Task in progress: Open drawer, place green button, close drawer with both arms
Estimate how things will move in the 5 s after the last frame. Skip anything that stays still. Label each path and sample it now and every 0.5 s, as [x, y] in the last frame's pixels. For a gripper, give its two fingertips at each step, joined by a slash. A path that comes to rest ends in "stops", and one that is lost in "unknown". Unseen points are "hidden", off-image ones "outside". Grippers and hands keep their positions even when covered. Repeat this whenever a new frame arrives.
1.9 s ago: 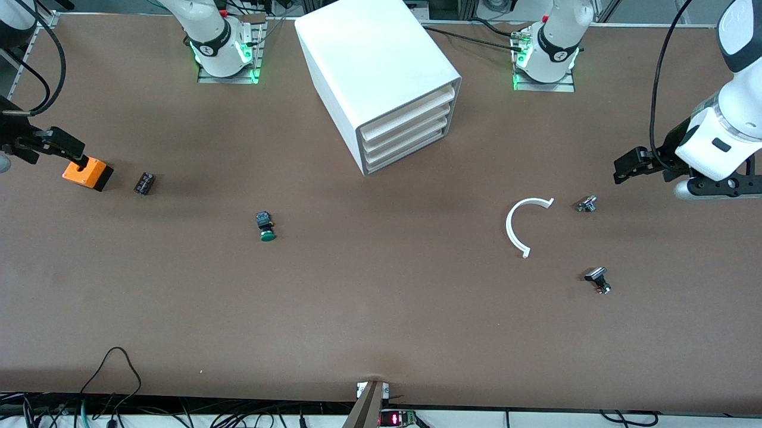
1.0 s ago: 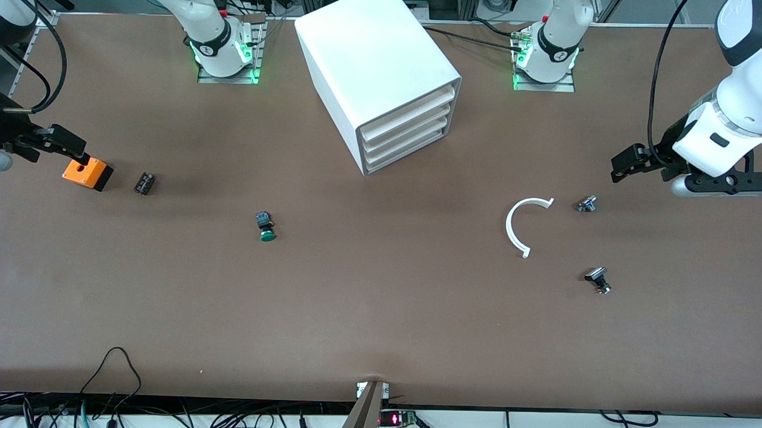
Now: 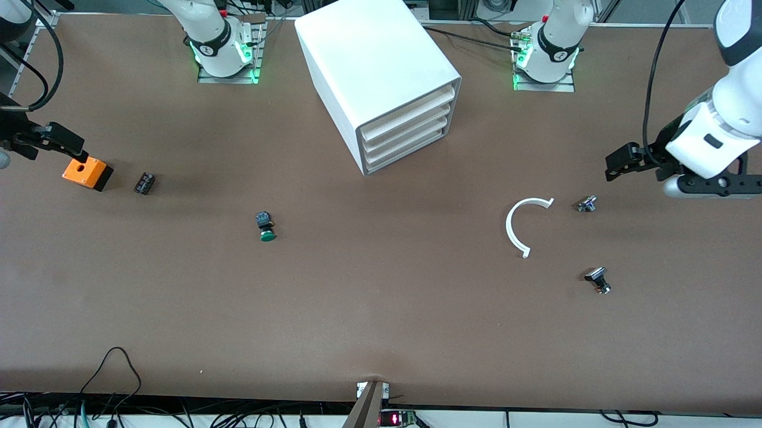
white drawer: [383, 111] [383, 111] [383, 111] [383, 111] [383, 111] [384, 111] [397, 130] [410, 148] [419, 163] [424, 171] [424, 171]
robot's left gripper: [607, 177]/[654, 177] [567, 192]/[605, 199] [477, 183]/[501, 190] [437, 157]/[453, 163] [417, 133]/[429, 141] [415, 129]/[424, 134] [414, 126]/[417, 128] [449, 177]/[451, 178] [455, 192]/[462, 196] [496, 216]/[513, 228] [563, 199]/[595, 221]
robot's right gripper: [37, 156]/[84, 159] [38, 156]/[84, 159] [40, 159]/[85, 162] [55, 165]/[98, 169] [88, 184]/[127, 187] [124, 203]/[160, 203] [166, 207]/[201, 202] [201, 220]/[233, 210] [229, 226]/[258, 214] [242, 224]/[270, 212] [254, 220]/[267, 215]

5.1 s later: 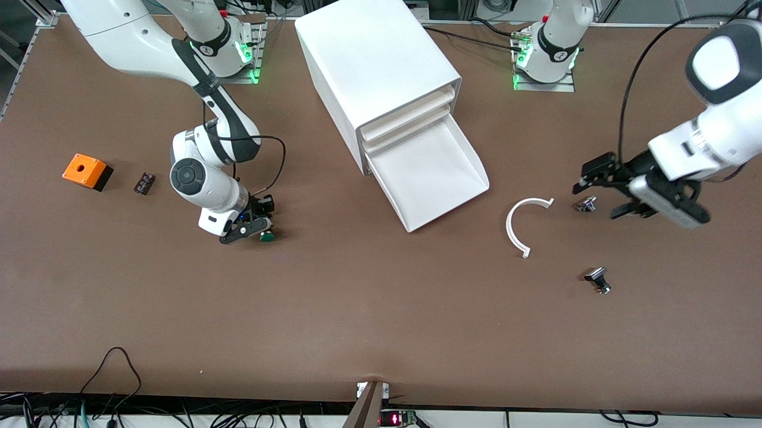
green push button: [265, 226] [262, 237] [239, 259] [272, 254] [316, 237] [373, 203] [403, 182] [416, 169] [421, 169] stops
robot's left gripper: [577, 190]/[612, 213] [632, 167]/[678, 183] [640, 170]/[688, 176] stops
robot's right gripper: [255, 220]/[267, 215] [252, 230]/[265, 225] [230, 250]/[245, 245] [236, 256]/[251, 246] [302, 234]/[312, 221] [357, 208]/[361, 194] [387, 192]/[387, 179] [403, 177]/[400, 165] [407, 177]/[403, 165] [414, 182]/[410, 170] [415, 188]/[409, 161]

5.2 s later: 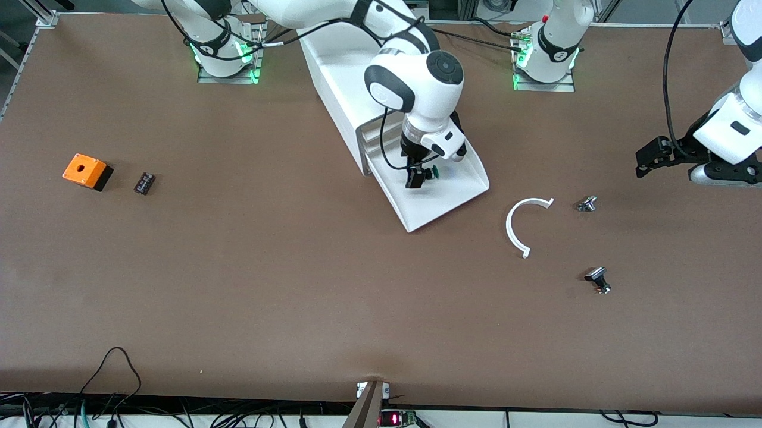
white drawer: [424, 171] [424, 171] [424, 171] [424, 171] [422, 169] [408, 148] [394, 127] [383, 111] stops
robot's left gripper: [639, 174]/[687, 177] [614, 187]/[658, 191] [561, 204]/[599, 210] [476, 228]/[509, 225] [452, 227]/[481, 218] [440, 213]/[467, 201] [423, 181]/[452, 172] [412, 150]/[442, 144] [417, 159]/[446, 152] [465, 207]/[494, 195] [531, 181]/[571, 173]
robot's right gripper: [408, 187]/[404, 157] [382, 196]/[386, 161] [309, 224]/[329, 188] [234, 236]/[273, 209] [162, 235]/[208, 229] [161, 221]/[202, 233] [81, 218]/[119, 238] [25, 206]/[71, 222] [14, 208]/[62, 215] [13, 199]/[63, 203] [17, 188]/[66, 192]

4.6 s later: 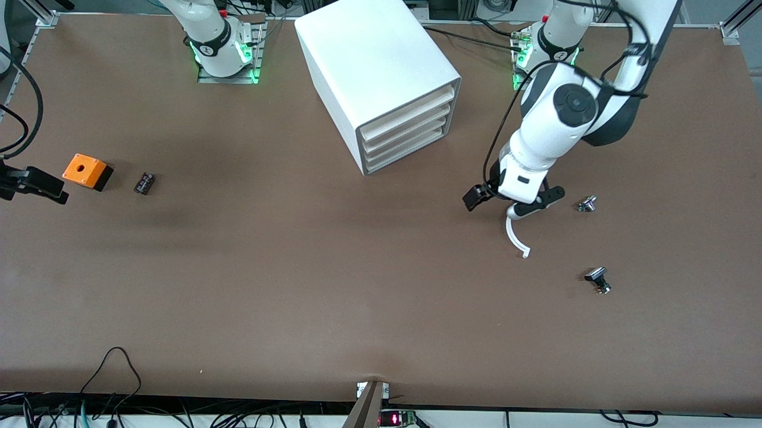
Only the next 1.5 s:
robot's left gripper: [470, 206]/[499, 194] [546, 179]/[587, 172] [621, 169]/[667, 171] [637, 176]/[684, 179]
robot's right gripper: [15, 195]/[64, 199] [17, 186]/[66, 191] [24, 182]/[69, 187] [34, 163]/[78, 168]

